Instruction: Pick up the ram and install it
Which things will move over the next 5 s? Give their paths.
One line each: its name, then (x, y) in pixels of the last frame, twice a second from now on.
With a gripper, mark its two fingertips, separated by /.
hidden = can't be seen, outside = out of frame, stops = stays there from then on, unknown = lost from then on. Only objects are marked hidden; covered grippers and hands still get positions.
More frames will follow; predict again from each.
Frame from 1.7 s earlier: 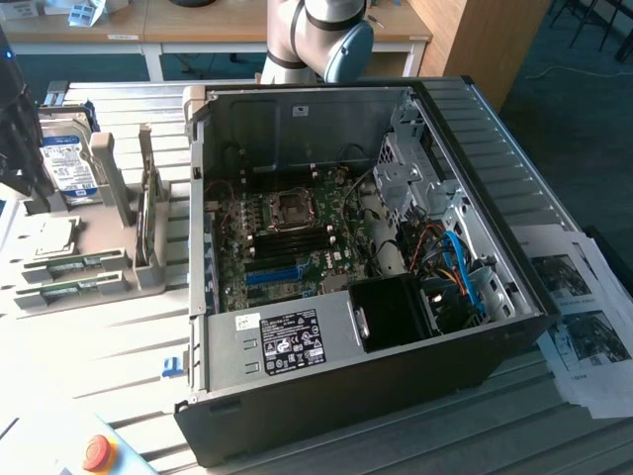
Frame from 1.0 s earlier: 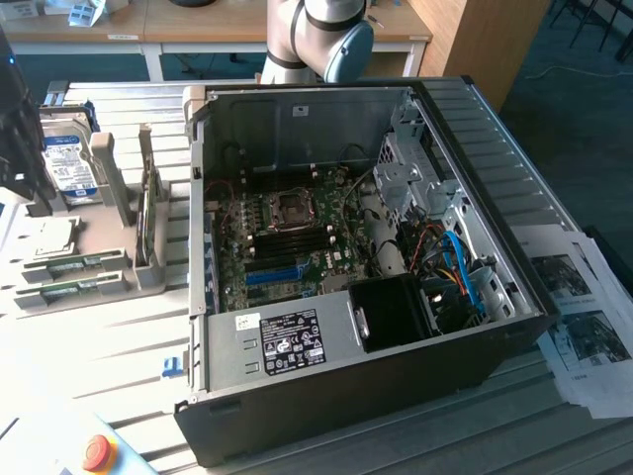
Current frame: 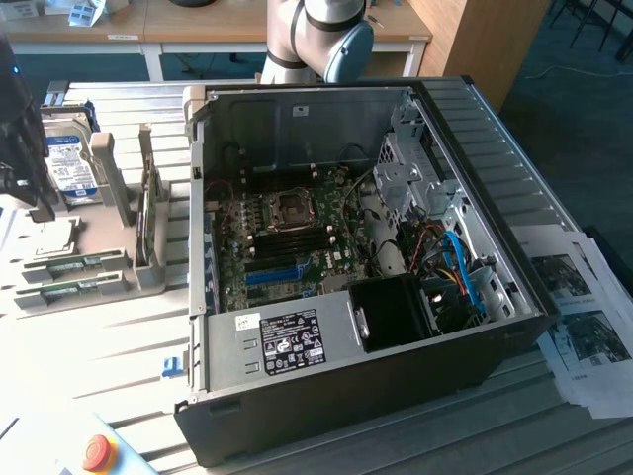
black two-finger gripper: (44, 221)/(49, 205) (45, 223)/(50, 207) (46, 226)/(51, 209) (47, 229)/(52, 212) (50, 231)/(55, 215) (51, 234)/(56, 218) (52, 237)/(57, 220) (54, 239)/(59, 223) (56, 241)/(60, 225) (57, 243)/(62, 227) (58, 246)/(62, 229)

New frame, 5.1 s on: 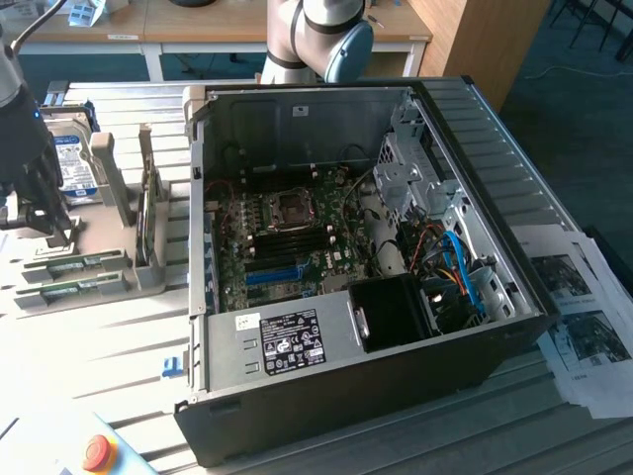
black two-finger gripper: (58, 246)/(62, 230) (58, 248)/(62, 231) (58, 250)/(62, 233) (58, 252)/(62, 235) (57, 255)/(61, 237) (57, 257)/(61, 239) (56, 259)/(60, 241) stops

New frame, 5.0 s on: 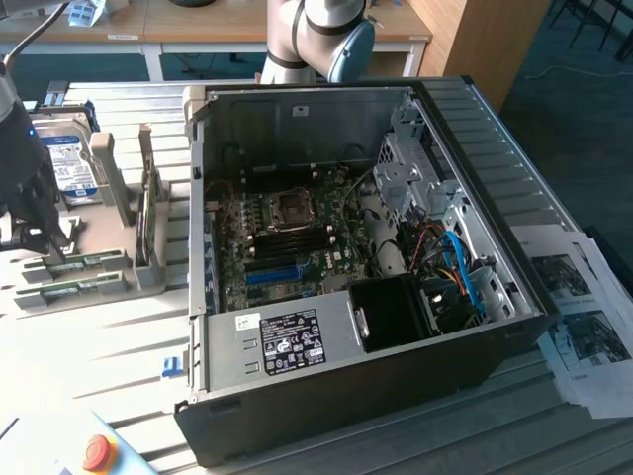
black two-finger gripper: (54, 263)/(59, 245) (55, 264)/(60, 246) (56, 266)/(61, 248) (57, 268)/(62, 250) (58, 271)/(63, 253) (60, 273)/(65, 255) (62, 275)/(66, 257) (63, 277)/(67, 259) (64, 279)/(68, 261) stops

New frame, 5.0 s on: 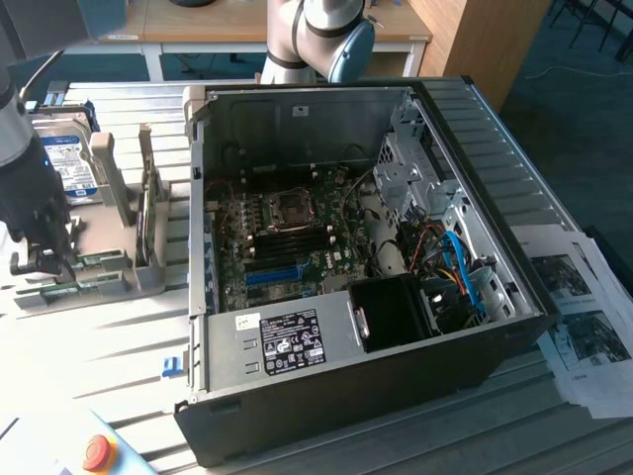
black two-finger gripper: (66, 283)/(70, 265) (68, 285)/(72, 267) (69, 287)/(73, 269) (69, 288)/(73, 270) (70, 289)/(74, 271) (71, 290)/(75, 272) (71, 291)/(75, 273) (72, 292)/(76, 273) (74, 291)/(77, 273) stops

